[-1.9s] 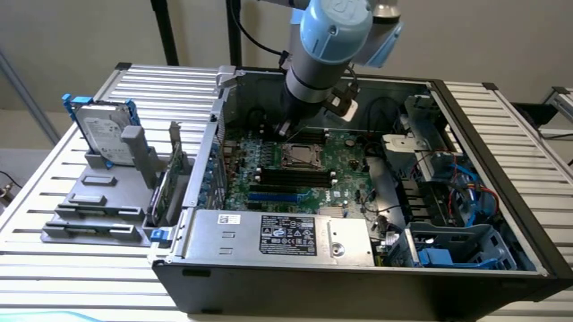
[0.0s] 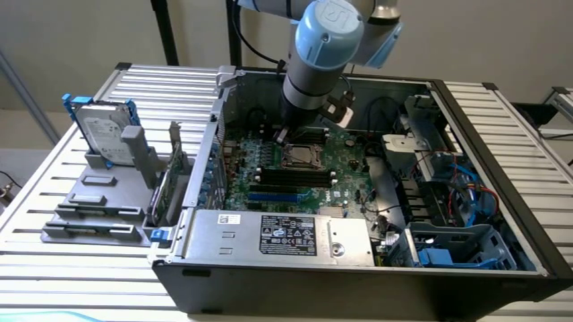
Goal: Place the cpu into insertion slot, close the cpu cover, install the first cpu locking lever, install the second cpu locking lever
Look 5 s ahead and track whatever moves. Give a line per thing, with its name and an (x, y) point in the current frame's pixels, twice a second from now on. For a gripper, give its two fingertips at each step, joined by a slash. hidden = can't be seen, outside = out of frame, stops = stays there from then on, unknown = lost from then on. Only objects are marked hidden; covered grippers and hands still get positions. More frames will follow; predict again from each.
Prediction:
gripper: (286, 141)/(286, 140) (286, 140)/(286, 140) (286, 140)/(286, 140) (287, 141)/(288, 141) (290, 141)/(290, 141) (292, 142)/(292, 142) (295, 142)/(295, 142) (297, 143)/(298, 143) (300, 144)/(300, 143) (302, 144)/(302, 144) (305, 145)/(305, 144)

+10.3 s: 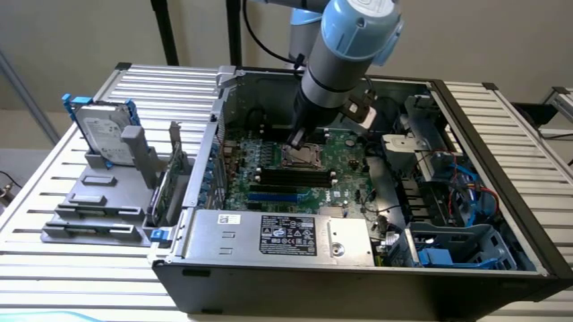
gripper: (299, 144)/(299, 144) (298, 147)/(298, 146) (296, 149)/(296, 149) (294, 150)/(294, 150) (292, 152)/(292, 151) (288, 153)/(288, 153) (288, 154)/(288, 154) stops

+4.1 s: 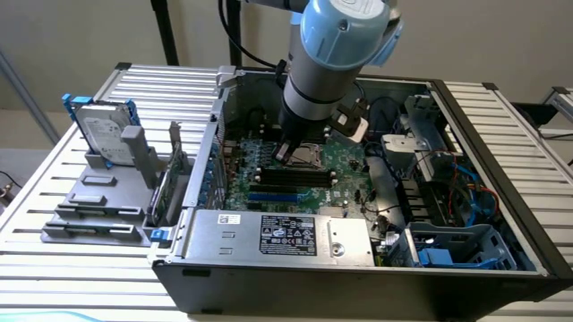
gripper: (287, 154)/(287, 154) (286, 155)/(286, 155) (284, 156)/(284, 156) (283, 157)/(283, 157) (282, 160)/(282, 160) (280, 163)/(280, 163) (279, 165)/(279, 165) stops

